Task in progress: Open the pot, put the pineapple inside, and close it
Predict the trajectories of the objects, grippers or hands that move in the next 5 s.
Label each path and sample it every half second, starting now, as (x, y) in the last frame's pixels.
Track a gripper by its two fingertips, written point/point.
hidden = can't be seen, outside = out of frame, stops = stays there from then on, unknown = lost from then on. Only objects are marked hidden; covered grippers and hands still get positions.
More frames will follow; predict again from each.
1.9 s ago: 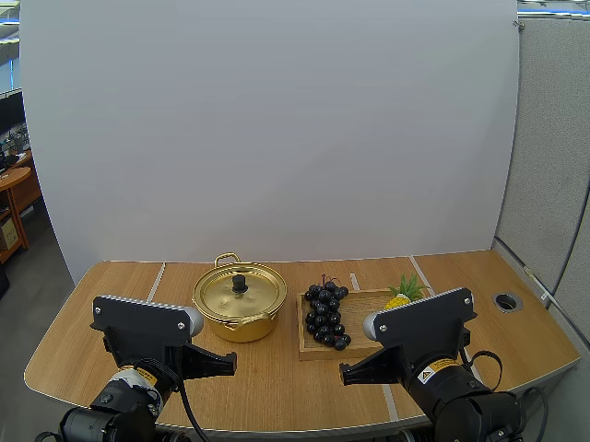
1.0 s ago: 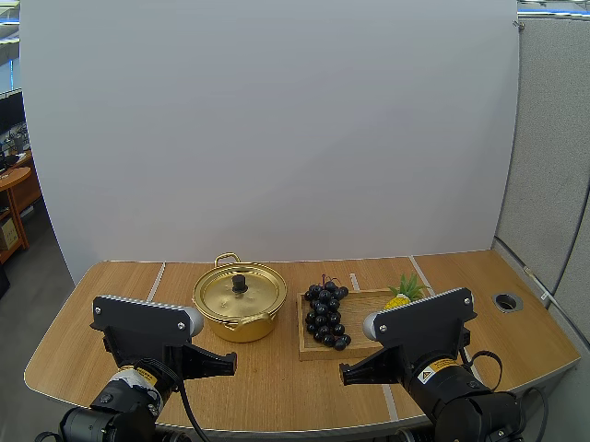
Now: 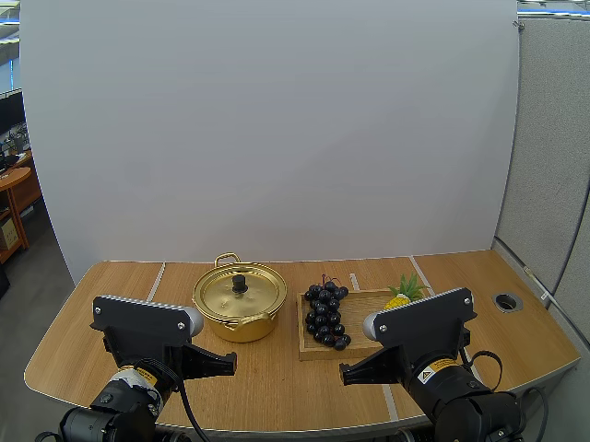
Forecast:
robot's left gripper: (191, 316)/(191, 316) (190, 316)/(190, 316) (180, 275)/(180, 275) (161, 229)/(161, 229) (174, 230)/(174, 230) (191, 227)/(191, 227) (176, 238)/(221, 250) (204, 223)/(238, 245) (226, 248)/(255, 266) (230, 263)/(257, 279) (231, 265)/(258, 282)
robot's right gripper: (389, 328)/(389, 328) (387, 332)/(387, 332) (393, 294)/(393, 294) (406, 246)/(406, 246) (419, 268)/(419, 268) (408, 270)/(410, 270) (386, 278)/(438, 264) stops

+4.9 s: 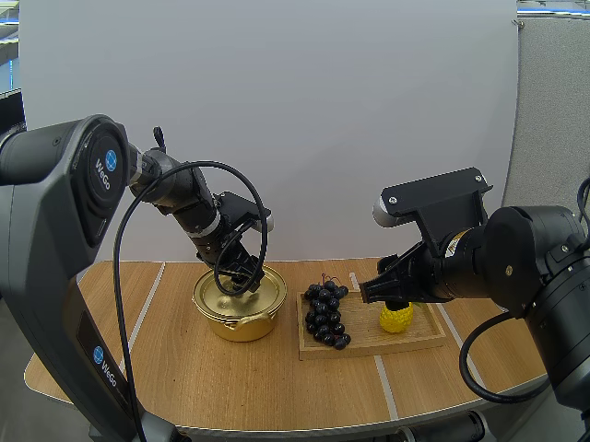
gold pot lid with black knob: (240, 290) (240, 290) (240, 290) (236, 250) (228, 142) (198, 21) hidden hidden hidden hidden hidden
robot's left gripper: (231, 264)/(258, 281) (232, 268)/(258, 285) (232, 271)/(259, 287) (240, 260)/(250, 266) (229, 110)/(242, 118) outside outside stops
robot's right gripper: (386, 278)/(438, 264) (386, 278)/(438, 264) (386, 278)/(438, 264) (386, 278)/(438, 264) (386, 278)/(438, 264) (386, 278)/(438, 264) (385, 277)/(437, 264) (412, 276)/(463, 288) (395, 288)/(439, 305) (384, 281)/(423, 299) (381, 284)/(418, 301)

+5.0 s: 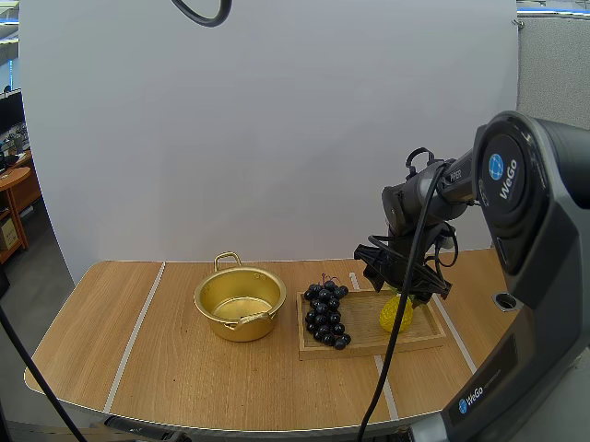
yellow toy pineapple: (399, 308) (395, 307) (394, 308) (377, 264) (275, 231) (261, 260) (247, 289) (244, 293) (244, 299) (245, 306) (245, 306)
robot's right gripper: (381, 284)/(418, 301) (377, 300)/(413, 316) (379, 309)/(410, 322) (356, 265)/(391, 273) (258, 243)/(294, 232) (235, 274)/(266, 257) (240, 301)/(269, 284) (241, 310)/(268, 291) (232, 313)/(263, 291) (232, 253)/(268, 231) (275, 199)/(322, 177)

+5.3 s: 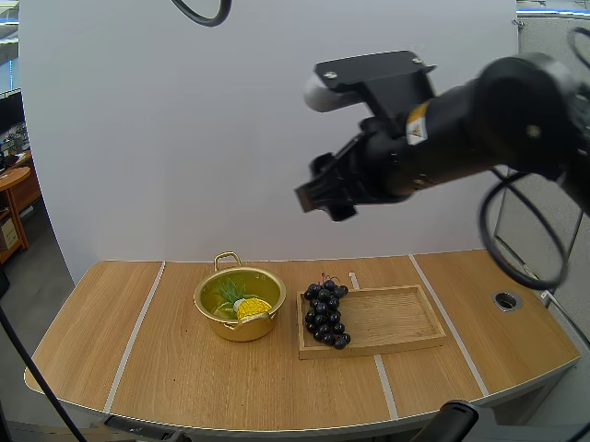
gold pot lid with black knob: hidden hidden hidden hidden hidden hidden (219, 55) (234, 174) (243, 242) (244, 272) (237, 277)
robot's left gripper: outside outside outside outside outside outside outside (238, 138)/(250, 146) (247, 218)/(257, 225) (250, 253)/(259, 258) (240, 257)/(250, 262)
robot's right gripper: (316, 195)/(368, 173) (383, 252)/(386, 251) (377, 294)/(380, 292) (378, 299)/(385, 296) (383, 292)/(383, 292) (374, 290)/(374, 290) stops

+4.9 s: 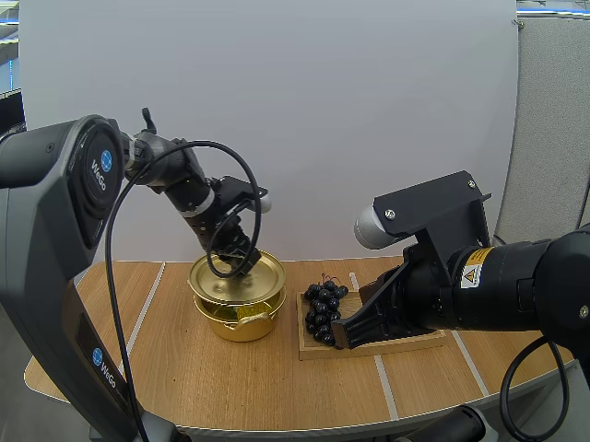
gold pot lid with black knob: (237, 277) (239, 274) (238, 285) (239, 287) stops
robot's left gripper: (245, 257)/(254, 263) (243, 255)/(252, 260) (242, 266)/(251, 272) (244, 275)/(253, 280) (240, 273)/(262, 285) (238, 205)/(265, 222) (221, 92)/(258, 124) (184, 20)/(207, 41) (140, 76)/(140, 77) (167, 139)/(167, 139) (154, 181)/(154, 181)
robot's right gripper: (370, 291)/(370, 291) (370, 291)/(370, 291) (370, 291)/(370, 291) (370, 291)/(370, 291) (370, 291)/(370, 291) (369, 291)/(369, 291) (369, 291)/(369, 291) (369, 291)/(369, 291) (367, 291)/(367, 291) (374, 237)/(374, 237) (418, 135)/(418, 135)

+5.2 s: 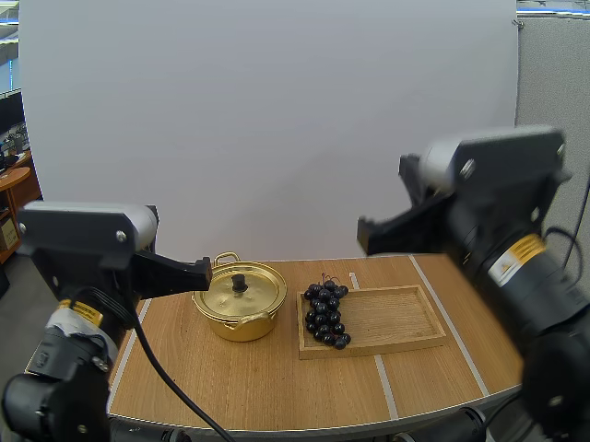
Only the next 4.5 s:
robot's left gripper: (155, 209)/(155, 209) (157, 253)/(157, 253) (178, 289)/(178, 289) (182, 312)/(182, 312) (184, 318)/(184, 318) stops
robot's right gripper: (409, 170)/(409, 170) (380, 286)/(380, 286) (383, 321)/(383, 321) (385, 331)/(385, 331) stops

